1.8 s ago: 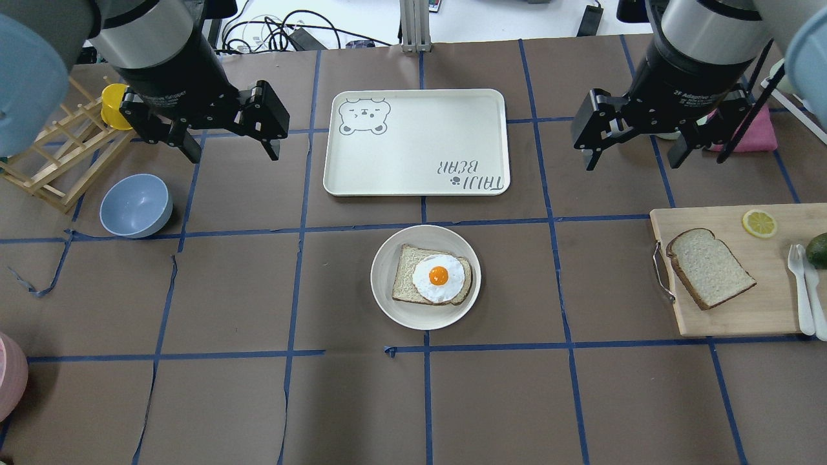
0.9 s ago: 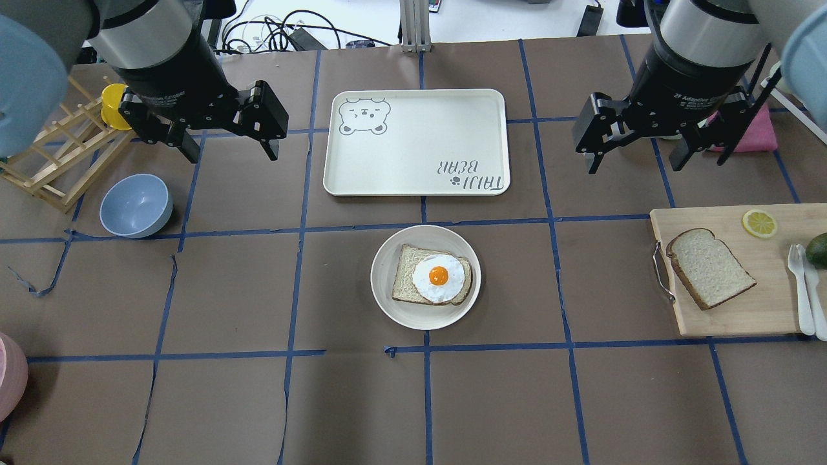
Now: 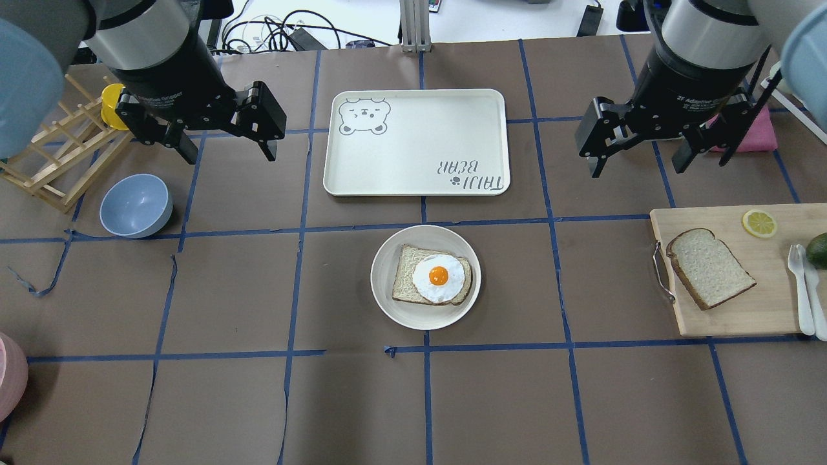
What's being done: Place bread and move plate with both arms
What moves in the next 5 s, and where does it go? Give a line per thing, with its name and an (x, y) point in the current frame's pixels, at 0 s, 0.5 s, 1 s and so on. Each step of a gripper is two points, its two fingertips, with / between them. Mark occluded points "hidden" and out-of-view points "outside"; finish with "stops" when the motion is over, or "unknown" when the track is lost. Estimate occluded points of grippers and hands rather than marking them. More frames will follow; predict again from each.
robot's right gripper: (595, 172)/(672, 168) (614, 174)/(689, 167) (661, 164)/(732, 164) (653, 153)/(715, 154) (664, 198)/(722, 201) (661, 231)/(714, 237) (658, 249)/(705, 253) (659, 254)/(689, 257) (659, 250)/(687, 254) stops

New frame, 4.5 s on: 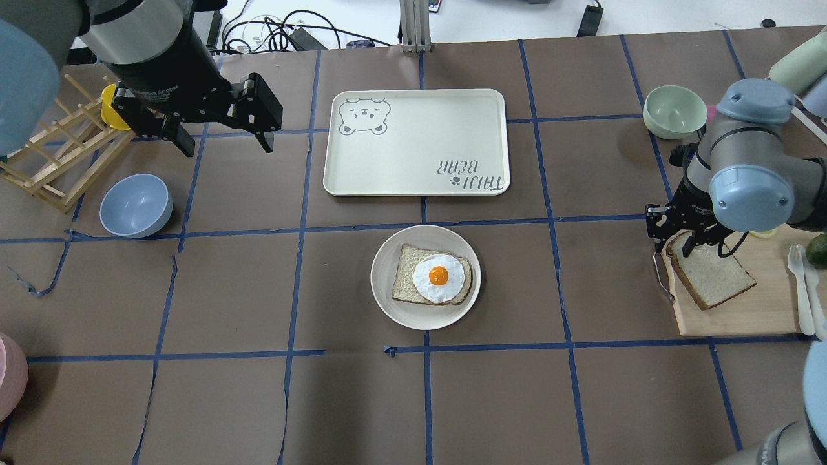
plain bread slice: (709, 267) (709, 267) (709, 267) (706, 260) (669, 233) (582, 245) (495, 256) (425, 266) (432, 266) stops
robot's right gripper: (659, 248)/(684, 252) (660, 246)/(682, 250) (671, 250)/(673, 250) (687, 230)/(689, 231) (651, 203)/(653, 204) (510, 210)/(512, 211) (423, 227)/(425, 229) (417, 229)/(418, 231) (428, 231)/(429, 232) (429, 233)/(430, 234) (425, 226)/(435, 238)

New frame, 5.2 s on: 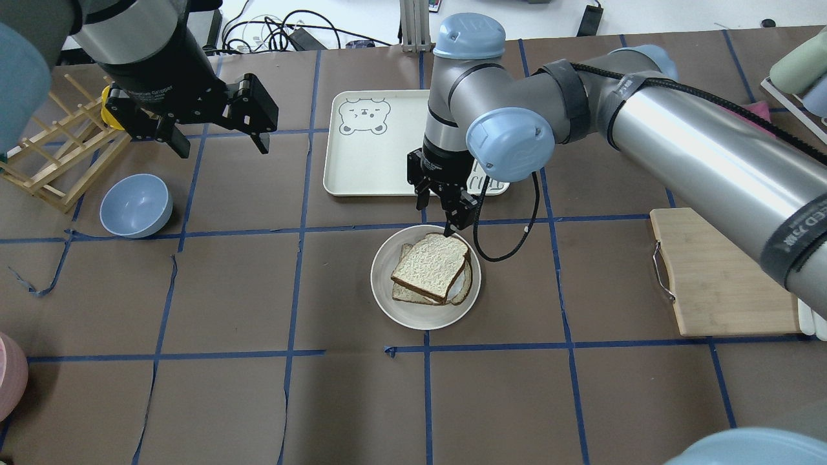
plain bread slice: (430, 266) (430, 266) (430, 266) (430, 266) (430, 266) (430, 266) (430, 266) (427, 257) (424, 247) (419, 215) (413, 163)
round white plate: (425, 276) (425, 276) (425, 276) (425, 276) (425, 276) (425, 276) (425, 276) (423, 270) (422, 260) (418, 228) (413, 176)
bread slice with fried egg: (432, 276) (432, 276) (432, 276) (432, 276) (432, 276) (432, 276) (432, 276) (429, 268) (426, 258) (423, 227) (418, 176)
robot's left gripper: (189, 154)/(262, 149) (211, 169)/(279, 160) (282, 226)/(339, 210) (330, 290)/(377, 272) (342, 306)/(381, 292) (354, 303)/(383, 292) (365, 294)/(381, 288) (372, 286)/(374, 286) (370, 270)/(372, 270) (363, 242)/(365, 241) (359, 178)/(361, 177)
robot's right gripper: (424, 210)/(447, 233) (456, 171)/(509, 192) (483, 159)/(544, 164) (529, 157)/(591, 150) (553, 142)/(616, 132) (566, 135)/(631, 127) (569, 134)/(635, 125) stops

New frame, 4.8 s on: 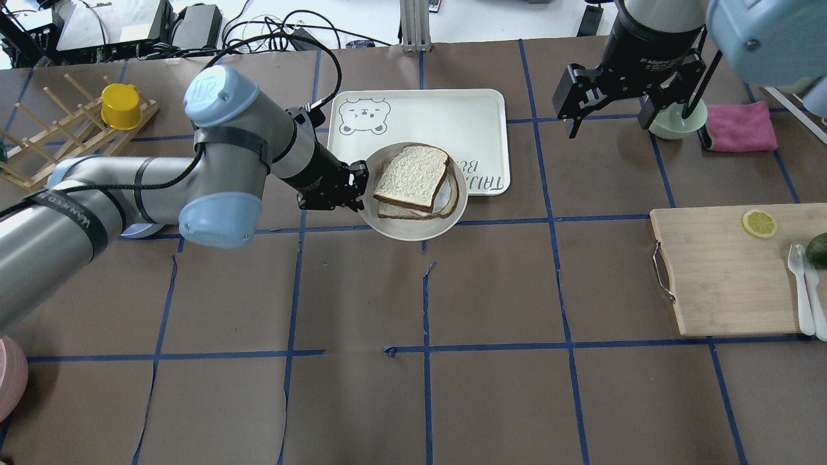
plain bread slice: (412, 178) (415, 135) (420, 118) stops
round white plate: (412, 191) (413, 148) (418, 129) stops
bread slice with fried egg: (417, 191) (418, 148) (423, 130) stops
robot's left gripper: (358, 201)/(360, 200) (365, 145)/(366, 144) (371, 133)/(373, 132) (371, 140)/(374, 138) (351, 131)/(386, 116) (323, 118)/(374, 99) (266, 154)/(328, 139) (203, 156)/(275, 156) (194, 157)/(266, 160) stops

